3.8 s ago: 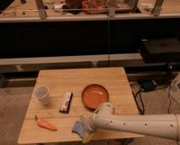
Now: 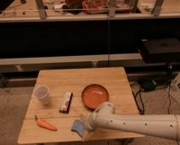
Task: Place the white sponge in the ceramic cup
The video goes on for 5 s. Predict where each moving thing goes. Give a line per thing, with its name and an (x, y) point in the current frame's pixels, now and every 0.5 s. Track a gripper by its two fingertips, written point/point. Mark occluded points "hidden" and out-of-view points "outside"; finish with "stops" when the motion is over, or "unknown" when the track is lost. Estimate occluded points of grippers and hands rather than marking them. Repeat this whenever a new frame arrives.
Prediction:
robot's right gripper: (82, 137)/(80, 115) (82, 137)/(80, 115) (81, 135)/(79, 118) (80, 128)/(80, 124) (80, 129)/(79, 123) (81, 135)/(79, 116) (82, 136)/(79, 114) (82, 135)/(80, 113) stops

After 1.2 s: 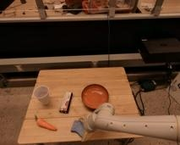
pale blue sponge: (78, 128) (78, 128) (78, 127) (79, 127) (79, 126) (79, 126) (79, 125) (79, 125) (79, 124) (79, 123) (78, 122)
robot's right gripper: (80, 132)/(79, 120) (80, 126)/(80, 125) (80, 131)/(79, 120) (82, 136)/(79, 114) (82, 136)/(80, 114) (82, 135)/(80, 113) (82, 134)/(80, 113) (82, 134)/(80, 112) (82, 134)/(79, 112) (81, 131)/(79, 114) (80, 125)/(80, 120)

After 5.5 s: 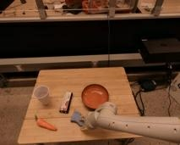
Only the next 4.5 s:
pale blue sponge: (78, 118) (77, 116) (76, 114) (75, 111) (74, 109) (73, 107) (72, 104) (72, 102) (71, 99) (70, 97)
robot's right gripper: (81, 123)/(80, 122) (82, 123)/(81, 122) (82, 123)/(82, 122) (86, 126)/(86, 119) (85, 117)/(85, 114) (84, 113)/(84, 110) (82, 110)/(82, 107) (79, 107)/(79, 105) (76, 104)/(76, 102) (74, 101)/(73, 99)

